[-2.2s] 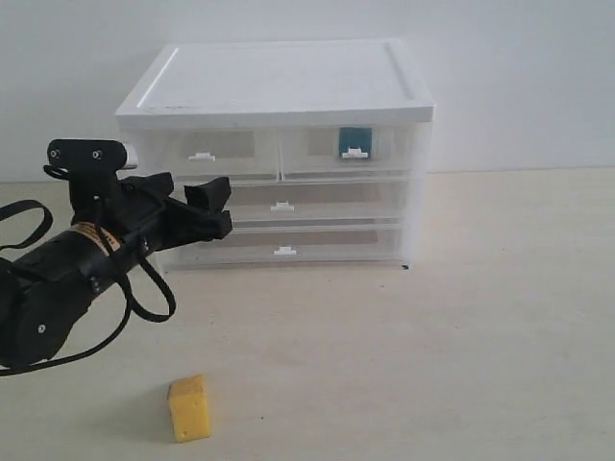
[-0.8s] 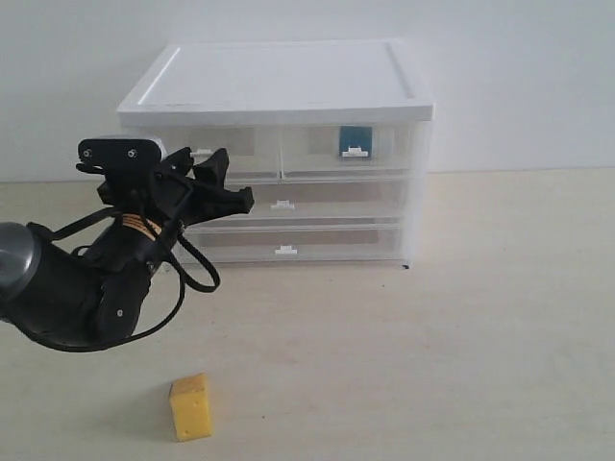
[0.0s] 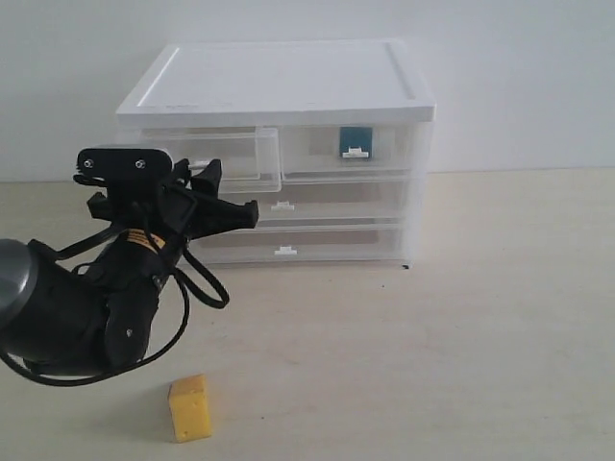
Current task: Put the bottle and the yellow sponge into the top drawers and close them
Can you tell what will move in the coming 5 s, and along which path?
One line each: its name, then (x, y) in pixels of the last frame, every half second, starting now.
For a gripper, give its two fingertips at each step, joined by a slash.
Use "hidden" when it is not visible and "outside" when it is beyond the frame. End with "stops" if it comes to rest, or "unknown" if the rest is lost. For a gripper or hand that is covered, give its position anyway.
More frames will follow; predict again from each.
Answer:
yellow sponge: (190, 408) (190, 408) (190, 408) (190, 408) (190, 408) (190, 408) hidden hidden (195, 409) (207, 384) (217, 322)
small clear plastic drawer: (207, 158) (199, 173) (191, 188) (184, 199) (180, 202) stops
robot's left gripper: (189, 161)/(217, 163) (174, 200)/(205, 204) (164, 235)/(197, 240) (168, 249)/(201, 254) (144, 248)/(221, 260) (136, 317)/(211, 338) (153, 358)/(224, 392) (156, 384)/(225, 412) (166, 384)/(211, 404) (187, 385)/(230, 413) (242, 419)/outside

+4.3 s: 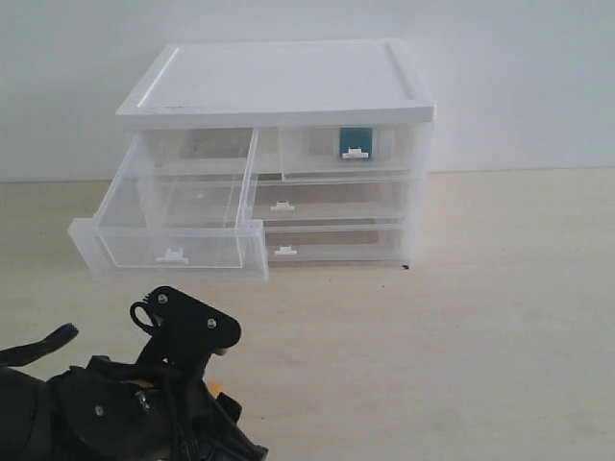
yellow sponge: (203, 409) (213, 347) (223, 284) (178, 193) (137, 134) hidden (186, 197) (186, 202) stops
robot's left gripper: (180, 390)/(223, 415) (202, 416)/(241, 456) (271, 330)/(314, 387) (150, 134)/(207, 173) (129, 111)/(180, 138) (160, 158)/(201, 181) (170, 168)/(209, 188) (167, 164)/(217, 188) (138, 117)/(144, 120) (251, 305)/(254, 309) (156, 262)/(160, 265)

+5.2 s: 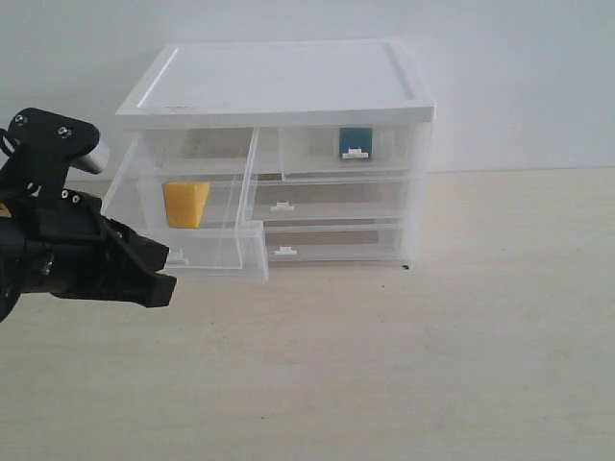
yellow sponge: (185, 204) (193, 180) (200, 156) (207, 142) stops
small clear plastic drawer: (178, 205) (188, 187) (198, 170) (206, 157) (208, 153) stops
robot's left gripper: (160, 260)/(164, 262) (159, 221)/(163, 223) (188, 188)/(191, 189) (199, 150)/(202, 151) (207, 145)/(210, 146) (209, 152)/(212, 154) (130, 191)/(133, 193) (25, 208)/(30, 211) outside outside outside

